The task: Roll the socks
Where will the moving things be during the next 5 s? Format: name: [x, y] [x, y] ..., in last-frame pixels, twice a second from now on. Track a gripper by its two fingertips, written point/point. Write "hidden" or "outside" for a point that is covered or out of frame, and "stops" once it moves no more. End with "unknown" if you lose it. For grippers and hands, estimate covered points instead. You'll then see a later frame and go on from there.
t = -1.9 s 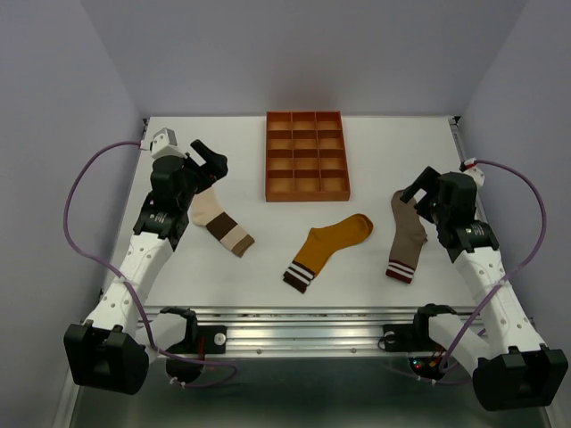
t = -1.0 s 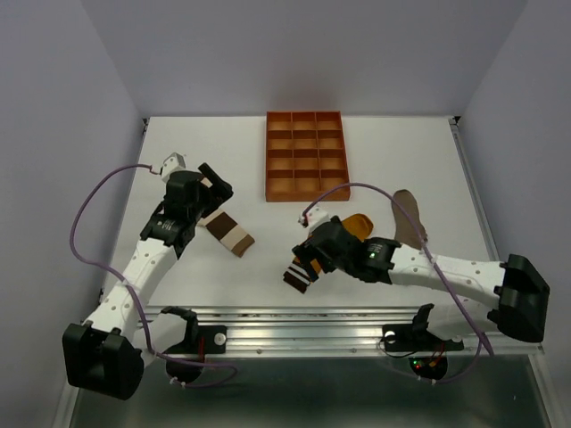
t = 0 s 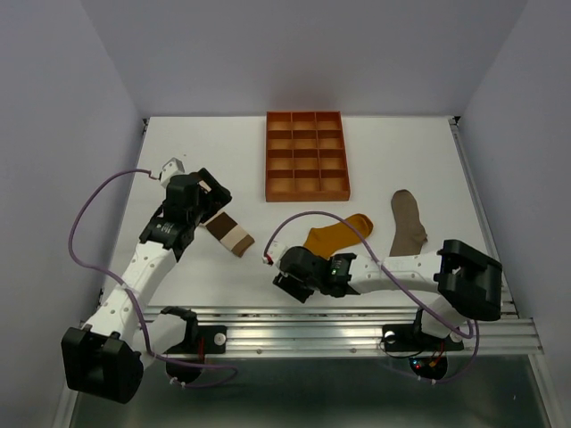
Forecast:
mustard sock with striped cuff: [326, 247] [326, 247] [327, 246] [331, 243] [333, 241] stops
robot's left gripper: [205, 209]/[227, 192] [207, 211]/[229, 194] [213, 217]/[235, 201] [233, 226]/[257, 213] [248, 235]/[272, 226] [256, 243]/[280, 237] [271, 250]/[294, 247] [284, 261]/[304, 259] [294, 257]/[308, 256] [303, 255]/[306, 255] [302, 253]/[304, 253]
robot's right gripper: [291, 289]/[300, 274] [295, 287]/[300, 278] [295, 284]/[296, 283] [296, 283]/[297, 282] [300, 272]/[301, 272] [305, 269]/[306, 270] [309, 267]/[310, 267] [309, 267]/[310, 267] [309, 267]/[310, 267] [309, 268]/[309, 268] [309, 258]/[319, 260]

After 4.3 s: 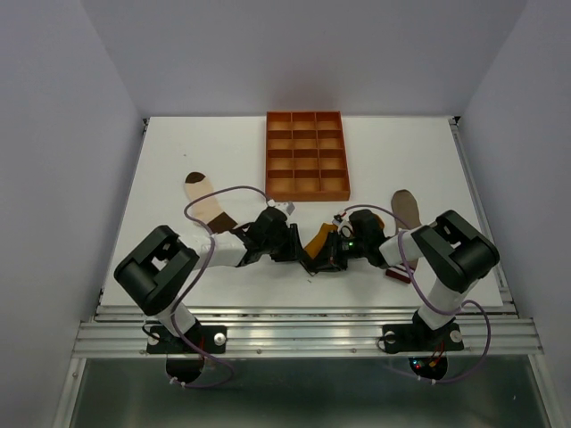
mustard sock with striped cuff: [337, 239] [336, 240] [335, 241] [334, 243] [331, 245] [329, 247] [327, 249] [326, 250] [329, 247] [332, 244] [334, 242]
robot's left gripper: [299, 257]/[306, 257] [304, 254]/[306, 254] [297, 255]/[299, 255] [292, 260]/[294, 260] [290, 264]/[292, 264] [290, 264]/[292, 264] [289, 266]/[291, 266] [289, 266]/[291, 266] [280, 254]/[297, 251] [271, 254]/[288, 249] [278, 254]/[295, 251]
robot's right gripper: [309, 267]/[309, 268] [306, 264]/[311, 266] [313, 261]/[325, 257] [299, 277]/[310, 264] [288, 285]/[296, 271] [290, 281]/[299, 267] [294, 281]/[300, 270] [297, 274]/[298, 273] [299, 274]/[300, 273] [302, 272]/[302, 271] [305, 265]/[306, 265]

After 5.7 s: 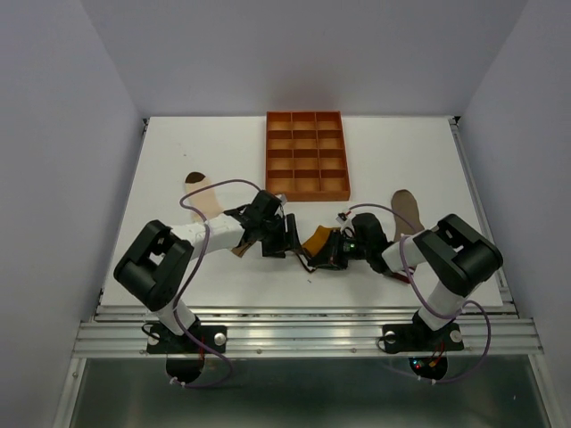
mustard sock with striped cuff: [336, 242] [336, 241] [336, 240] [333, 241] [330, 243] [329, 245] [327, 246] [326, 247] [318, 250] [313, 253] [313, 253]
robot's left gripper: [286, 255]/[303, 252] [294, 256]/[307, 254] [301, 256]/[302, 255] [295, 255]/[296, 255] [292, 260]/[293, 260] [292, 263]/[293, 263] [292, 264]/[293, 263] [290, 263]/[292, 263] [280, 252]/[299, 246] [268, 251]/[288, 243] [264, 248]/[283, 241]
robot's right gripper: [309, 263]/[309, 264] [308, 263]/[309, 263] [307, 261]/[310, 262] [306, 254]/[319, 251] [291, 268]/[304, 256] [288, 273]/[299, 259] [290, 277]/[299, 265] [296, 269]/[297, 268] [285, 274]/[286, 272] [282, 273]/[284, 272] [281, 277]/[283, 276]

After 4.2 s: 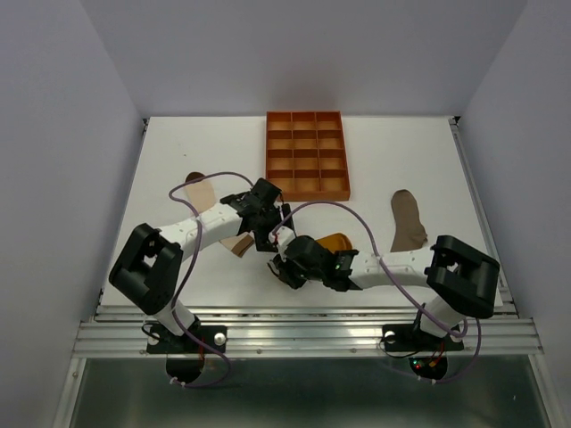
robot's left gripper: [278, 250]/[298, 243] [266, 252]/[285, 244] [263, 248]/[282, 241] [265, 255]/[284, 249] [272, 262]/[289, 256] [277, 262]/[287, 259] [282, 258]/[286, 257] [279, 258]/[284, 257] [280, 263]/[284, 262] stops
robot's right gripper: [281, 275]/[282, 274] [282, 275]/[283, 274] [284, 274]/[285, 274] [290, 269]/[291, 270] [291, 269]/[292, 269] [291, 268]/[292, 269] [290, 265]/[294, 266] [287, 269]/[298, 261] [282, 274]/[292, 261] [278, 280]/[288, 265] [280, 283]/[288, 270]

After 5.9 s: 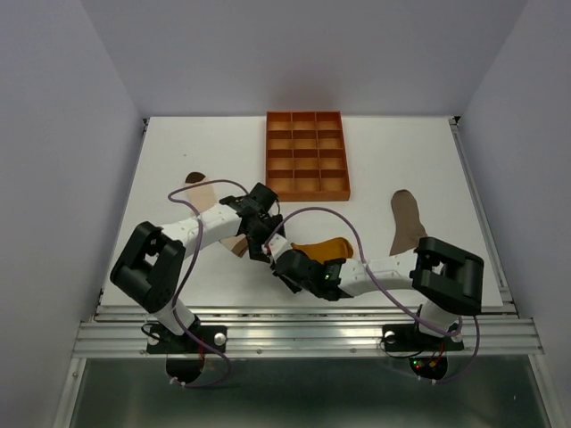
mustard sock with striped cuff: [316, 255] [316, 258] [321, 258] [323, 258] [323, 258] [319, 255] [307, 258] [302, 261] [301, 262] stops
robot's left gripper: [270, 261]/[288, 255] [266, 253]/[284, 246] [270, 254]/[287, 248] [282, 259]/[297, 255] [294, 258]/[295, 257] [287, 255]/[287, 255] [272, 261]/[272, 261] [269, 270]/[269, 270] [268, 269]/[268, 269] [267, 272]/[267, 272] [264, 272]/[271, 271]
robot's right gripper: [283, 278]/[286, 274] [289, 272]/[292, 270] [298, 268]/[301, 267] [298, 267]/[300, 267] [298, 268]/[300, 268] [296, 263]/[305, 260] [287, 274]/[297, 262] [275, 281]/[284, 266] [269, 283]/[279, 269] [268, 285]/[276, 272] [273, 277]/[273, 277]

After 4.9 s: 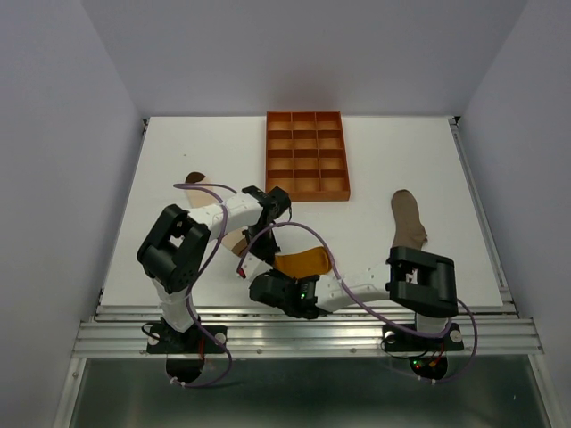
mustard sock with striped cuff: [299, 266] [301, 265] [305, 265] [310, 263] [313, 263] [316, 264] [317, 265] [310, 260] [299, 252] [293, 250] [291, 251]
robot's left gripper: [267, 272]/[267, 272] [259, 261]/[277, 255] [253, 249]/[270, 241] [269, 255]/[286, 247] [273, 260]/[288, 254] [287, 258]/[288, 257] [287, 257]/[287, 257] [280, 255]/[280, 255] [275, 257]/[275, 257] [270, 264]/[270, 264] [270, 271]/[270, 271]
robot's right gripper: [273, 276]/[273, 276] [276, 276]/[277, 276] [283, 274]/[283, 273] [291, 266]/[292, 266] [292, 264]/[292, 264] [289, 265]/[290, 265] [285, 265]/[294, 261] [317, 263]/[320, 263] [312, 247]/[313, 246] [299, 230]/[301, 229] [290, 244]/[298, 236]

